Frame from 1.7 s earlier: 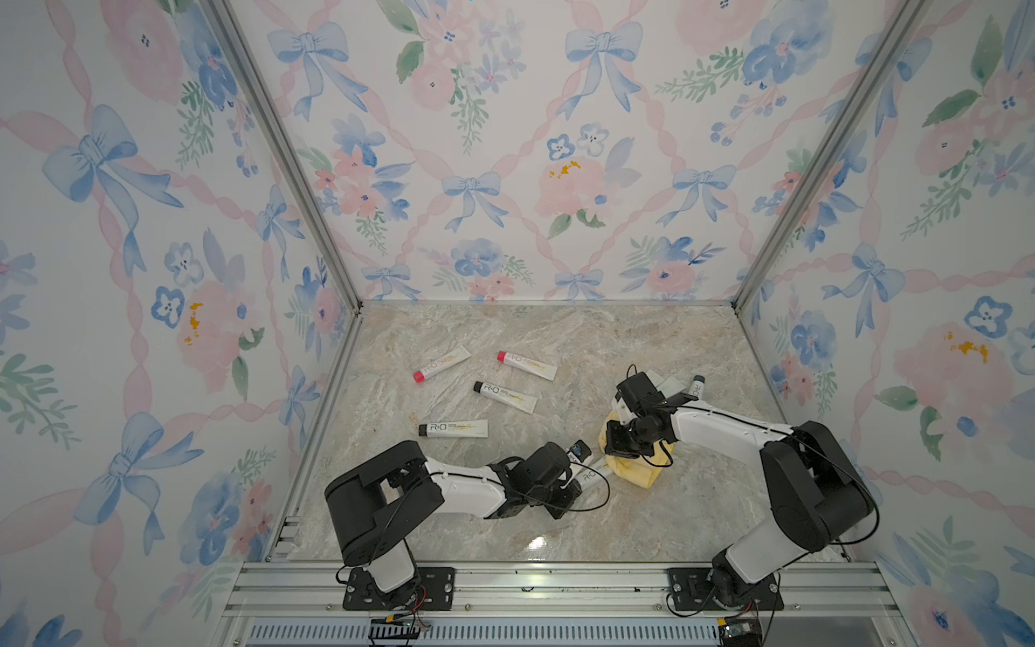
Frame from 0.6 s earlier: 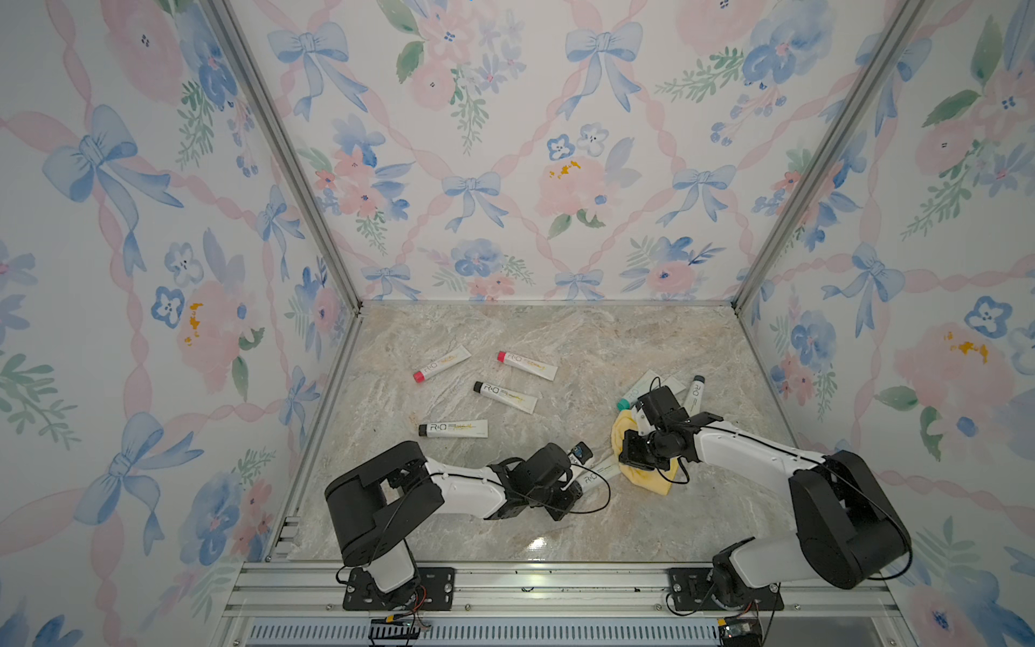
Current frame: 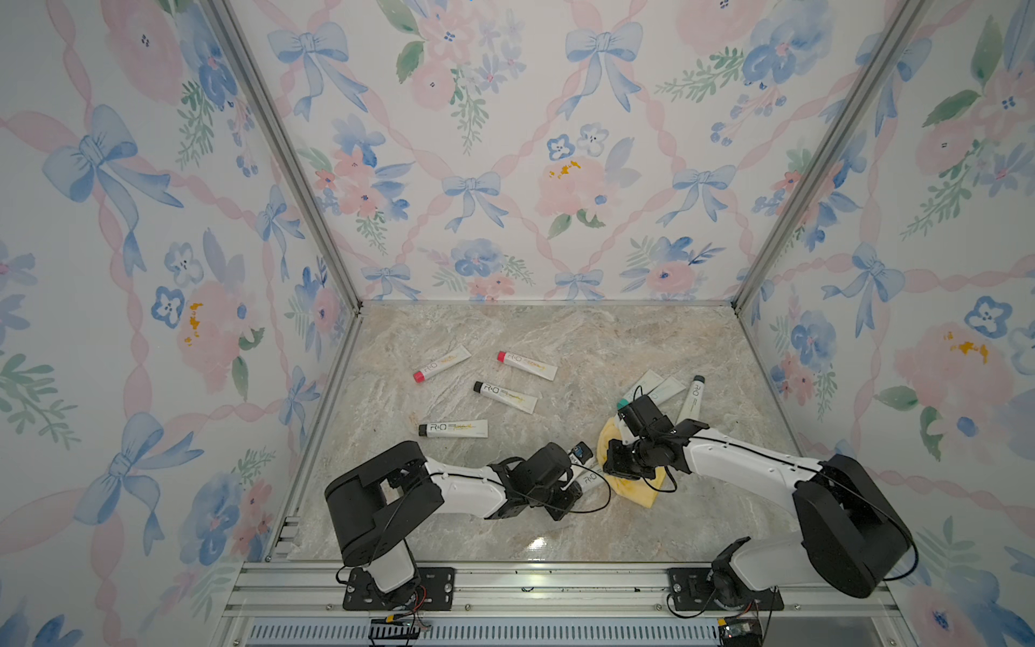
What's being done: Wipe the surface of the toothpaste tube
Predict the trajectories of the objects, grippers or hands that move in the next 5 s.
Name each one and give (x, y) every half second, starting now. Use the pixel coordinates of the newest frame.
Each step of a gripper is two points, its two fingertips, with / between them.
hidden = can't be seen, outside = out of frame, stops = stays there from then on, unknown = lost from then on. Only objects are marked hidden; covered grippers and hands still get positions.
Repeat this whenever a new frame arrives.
robot's right gripper: (605, 469)/(609, 470) (619, 461)/(622, 462) (600, 468)/(604, 468) (617, 452)/(620, 453) (609, 456)/(613, 457) (603, 459)/(607, 460) (617, 456)/(620, 457) (600, 467)/(603, 467) (614, 455)/(618, 456) (600, 467)/(604, 468) (618, 460)/(621, 461)

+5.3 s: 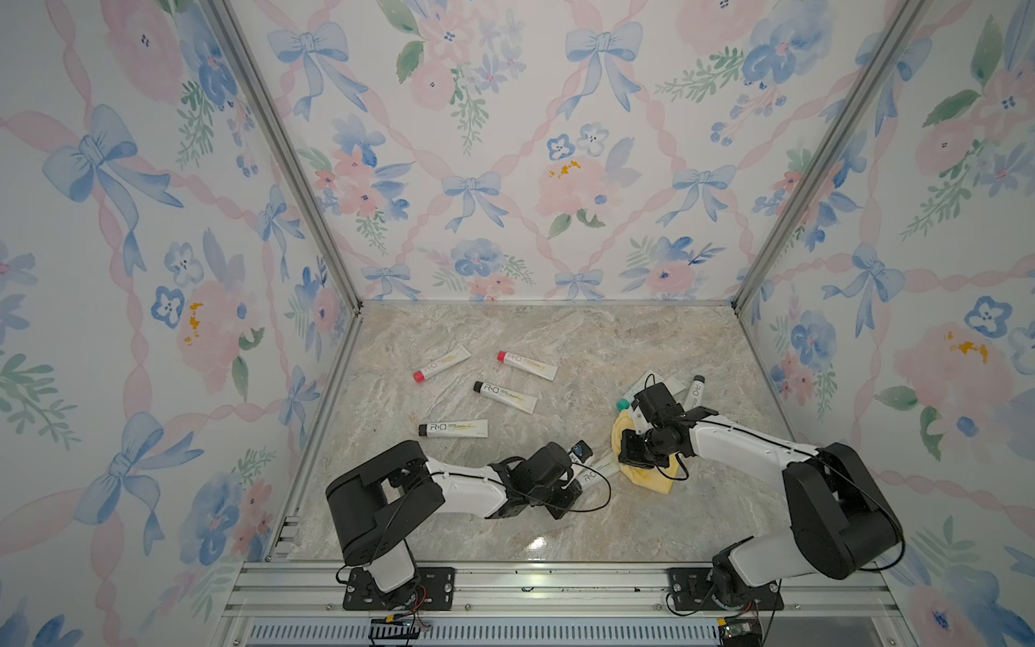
robot's right gripper: (620, 460)/(623, 461) (602, 469)/(605, 469) (617, 456)/(620, 457) (596, 470)/(599, 470) (619, 456)/(622, 457) (598, 464)/(602, 464) (603, 454)/(606, 454) (611, 449)/(615, 450) (600, 461)/(603, 461) (620, 456)/(623, 456) (595, 468)/(599, 468)

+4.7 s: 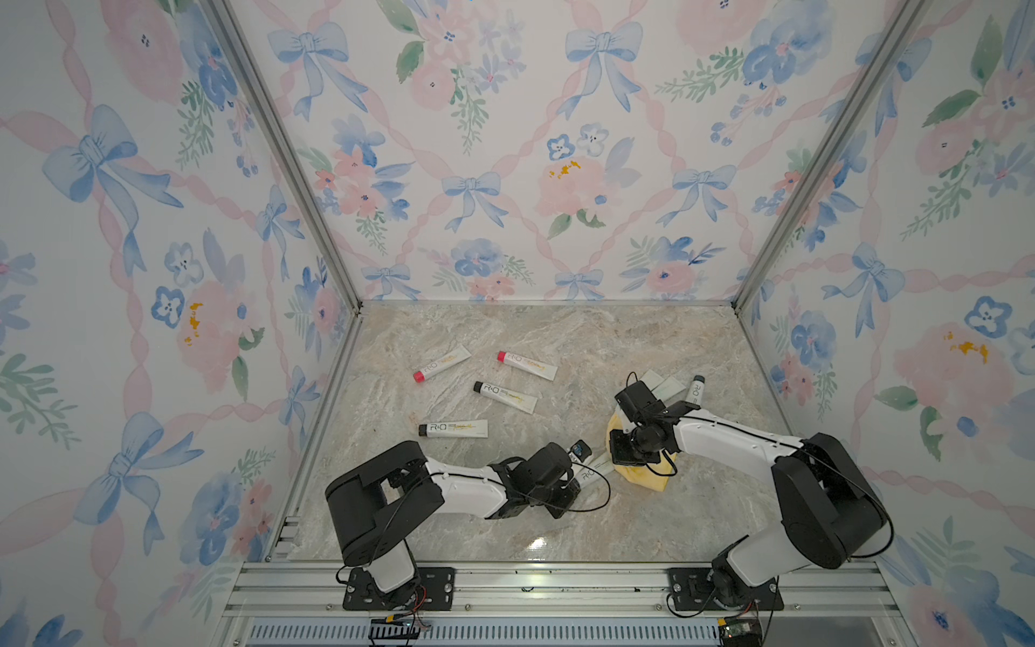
yellow cloth: (639, 451) (638, 450) (637, 448) (628, 452) (654, 460) (673, 465) stops
white tube with dark green cap: (595, 467) (595, 467) (595, 467) (595, 467) (594, 452) (602, 427) (615, 404) (629, 380) stops
robot's left gripper: (571, 484)/(578, 491) (571, 484)/(578, 491) (571, 483)/(578, 491) (571, 483)/(577, 491) (568, 478)/(575, 485) (564, 439)/(572, 445) (583, 409)/(591, 414) (611, 393)/(620, 399) (586, 377)/(610, 390) (522, 340)/(548, 345) (496, 341)/(523, 341)
robot's right gripper: (612, 459)/(616, 459) (598, 465)/(601, 466) (617, 454)/(621, 454) (595, 463)/(599, 463) (642, 464)/(646, 465) (651, 467)/(655, 469) (647, 468)/(651, 470) stops

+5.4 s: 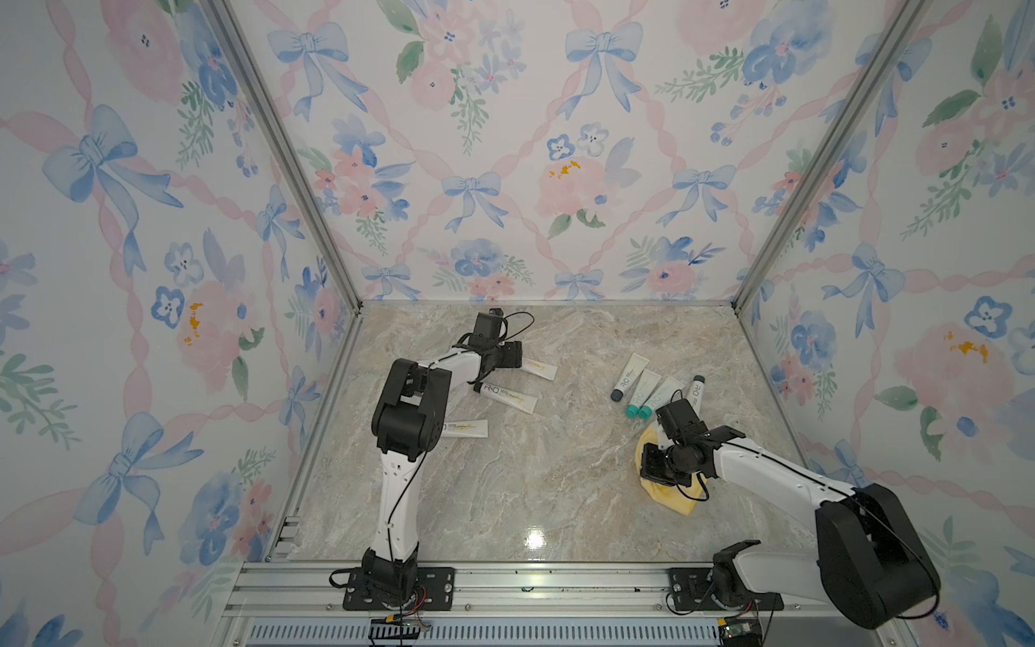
yellow cloth: (668, 469) (668, 469) (668, 469) (668, 469) (666, 468) (664, 466) (662, 465) (652, 461) (646, 460) stops
white tube with pink cap: (526, 366) (539, 375) (552, 400) (559, 404) (572, 419) (587, 437) (602, 456) (608, 465) stops
robot's left gripper: (496, 353)/(521, 353) (514, 364)/(538, 365) (522, 393)/(546, 395) (532, 420)/(556, 425) (534, 413)/(554, 418) (548, 419)/(557, 423) (581, 465)/(589, 472) (592, 480)/(599, 488) stops
robot's right gripper: (641, 473)/(646, 474) (641, 473)/(645, 474) (642, 474)/(646, 476) (642, 474)/(646, 476) (641, 475)/(645, 476) (641, 475)/(645, 476) (638, 462)/(641, 463) (621, 464)/(624, 465) (617, 465)/(621, 465) (625, 459)/(628, 459) (616, 460)/(619, 461)

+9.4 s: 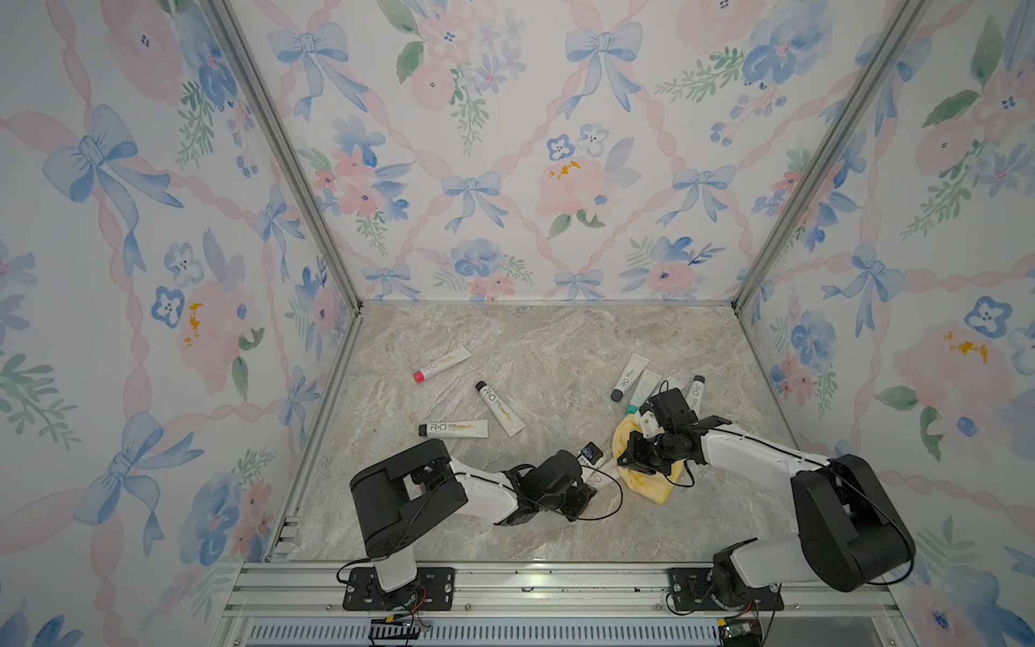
robot's right gripper: (619, 462)/(623, 464) (616, 462)/(619, 463) (610, 467)/(614, 468) (619, 464)/(623, 465) (604, 472)/(608, 472) (619, 460)/(623, 461) (600, 472)/(604, 473) (615, 458)/(619, 460) (604, 467)/(608, 468) (619, 464)/(622, 466) (615, 465)/(619, 466)

